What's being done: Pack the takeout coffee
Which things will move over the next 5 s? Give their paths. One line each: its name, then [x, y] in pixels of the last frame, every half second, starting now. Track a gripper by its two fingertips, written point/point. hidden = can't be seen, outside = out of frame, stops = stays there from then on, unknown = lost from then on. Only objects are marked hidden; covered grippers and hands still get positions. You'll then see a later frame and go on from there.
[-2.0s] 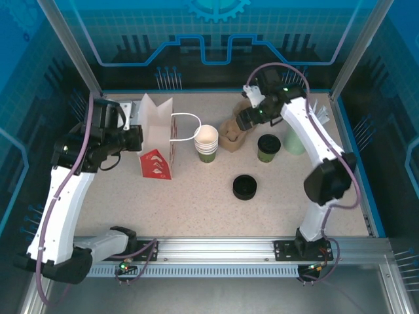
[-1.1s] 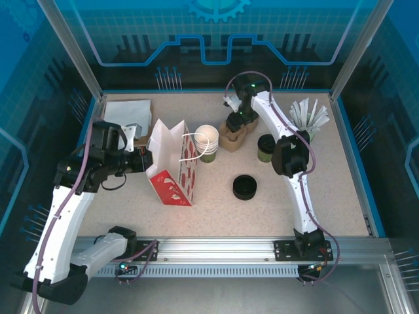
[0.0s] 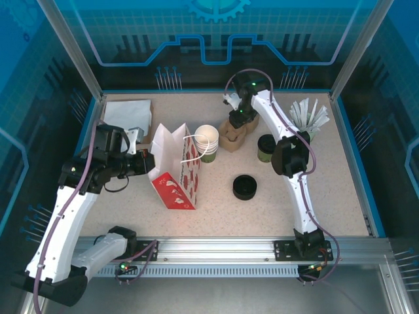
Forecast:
red and white paper bag: [174, 167] [175, 168] [175, 169] [176, 168] [177, 169] [179, 169] [184, 172] [184, 173] [183, 172] [185, 170] [187, 169]
brown pulp cup carrier: [238, 125] [239, 118] [240, 122] [240, 122] [242, 101] [226, 93] [181, 127] [171, 140] [173, 145] [184, 150] [186, 153]
left gripper: [155, 162]/[155, 164] [156, 163]/[156, 166] [157, 163]/[157, 166] [157, 162]/[157, 165] [158, 162]/[158, 165] [160, 163]/[160, 166] [164, 164]/[164, 167] [166, 165]/[166, 167] [167, 165]/[167, 167] stops
right gripper: [234, 126]/[237, 128] [236, 117]/[238, 120] [236, 123]/[238, 125] [236, 123]/[238, 125] [239, 102]/[241, 104] [227, 91]/[226, 95] [183, 123]/[182, 126] [175, 136]/[174, 140] [177, 142]/[176, 145] [187, 146]/[187, 150] [189, 149]/[190, 152]

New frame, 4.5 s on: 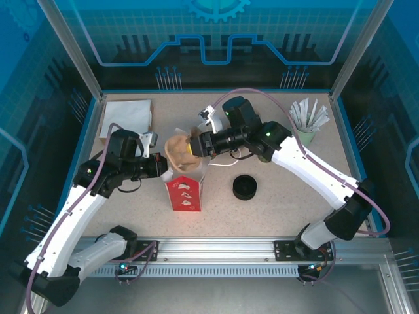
red and white paper bag: [185, 170] [188, 169] [190, 168] [191, 171] [195, 171] [197, 168] [193, 166] [189, 166] [193, 167] stops
right gripper: [187, 147]/[188, 150] [189, 149]/[190, 152] [191, 151]/[192, 154] [185, 155]/[186, 158] [185, 155]/[186, 159] [187, 154]/[188, 158] [185, 151]/[186, 154] [181, 151]/[182, 154] [186, 148]/[187, 151] [186, 150]/[187, 153] [188, 151]/[189, 155]

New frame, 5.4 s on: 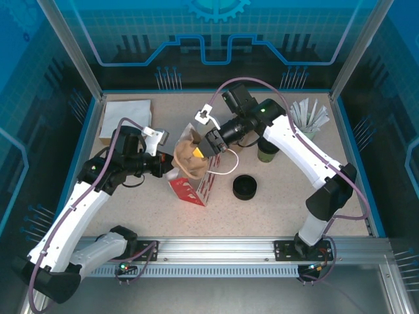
brown pulp cup carrier: [191, 154] [195, 153] [198, 154] [198, 153] [199, 156] [201, 158] [202, 160] [201, 165] stops
left gripper: [175, 164]/[175, 166] [176, 165]/[176, 168] [178, 166]/[178, 168] [179, 165]/[179, 168] [179, 165]/[179, 168] [180, 162]/[180, 164] [182, 155]/[182, 158] [183, 153]/[183, 155] [181, 153]/[181, 156] [179, 154]/[179, 156] [177, 154]/[177, 156]
right gripper: [192, 152]/[194, 155] [195, 150]/[197, 153] [198, 151]/[200, 154] [198, 150]/[200, 153] [201, 152]/[203, 155] [202, 155]/[204, 158] [202, 159]/[205, 161] [200, 164]/[203, 166] [200, 165]/[203, 167] [200, 167]/[203, 169] [199, 169]/[202, 171]

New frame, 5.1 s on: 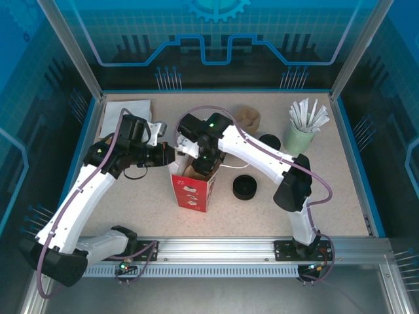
brown pulp cup carrier: [200, 168] [200, 170] hidden hidden hidden [200, 177] stops
left gripper: [177, 154]/[177, 156] [175, 155]/[175, 158] [175, 155]/[175, 158] [174, 155]/[174, 158] [173, 156]/[173, 158] [173, 159]/[173, 161] [175, 156]/[175, 162] [178, 149]/[178, 161] [177, 141]/[177, 157] [178, 138]/[175, 155] [187, 135]/[181, 151]
right gripper: [199, 169]/[202, 171] [199, 171]/[202, 173] [199, 175]/[202, 177] [199, 180]/[201, 181] [195, 174]/[202, 178] [188, 160]/[198, 167] [204, 146]/[213, 157] [237, 134]/[241, 149] [258, 136]/[259, 153] [264, 142]/[264, 159] [266, 143]/[266, 160]

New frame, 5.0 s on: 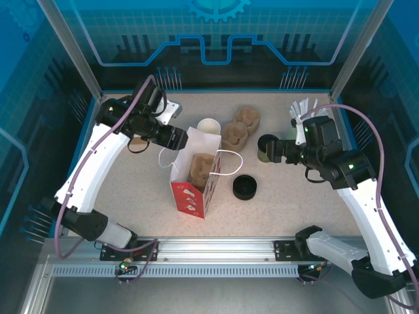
red and white paper bag: [196, 172] [196, 172] [182, 170] [168, 168] [171, 161] [167, 160] [167, 164] [168, 166] [171, 163] [185, 156] [185, 159]
brown pulp cup carrier: [201, 177] [201, 177] [187, 170] [174, 164] [172, 158] [169, 161] [171, 167] [172, 169] [174, 166] [181, 157] [180, 159]
left gripper: [187, 135]/[181, 151] [194, 133]/[187, 148] [180, 132]/[175, 142] [166, 132]/[163, 137] [161, 136]/[161, 140] [161, 130]/[158, 140] [168, 126]/[163, 140] [176, 131]/[166, 144] [169, 127]/[165, 131] [164, 136]/[162, 137] [165, 137]/[163, 139]
right gripper: [266, 143]/[266, 160] [266, 144]/[266, 161] [264, 144]/[264, 161] [262, 143]/[262, 160] [257, 144]/[257, 161] [250, 145]/[252, 162] [248, 146]/[251, 163] [248, 146]/[251, 163] [248, 147]/[251, 164] [243, 147]/[246, 163] [236, 148]/[238, 158]

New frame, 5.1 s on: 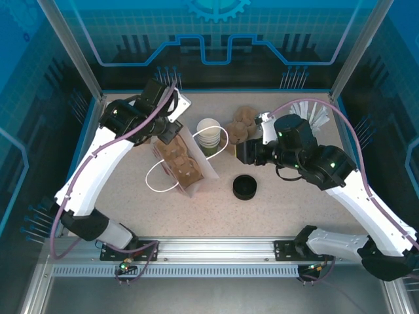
red and white paper bag: [185, 160] [191, 165] [198, 169] [201, 173] [200, 176] [199, 176] [197, 174] stops
brown pulp cup carrier: [179, 160] [188, 164] [196, 167] [199, 173] [199, 174] [199, 175] [198, 175] hidden hidden hidden hidden
left gripper: [166, 137]/[164, 139] [172, 136]/[170, 139] [179, 136]/[177, 139] [179, 137]/[177, 140] [178, 139]/[176, 142] stops
right gripper: [235, 148]/[236, 157] [215, 154]/[217, 160] [194, 162]/[197, 164] [196, 170]/[198, 173] [197, 172]/[199, 175] stops

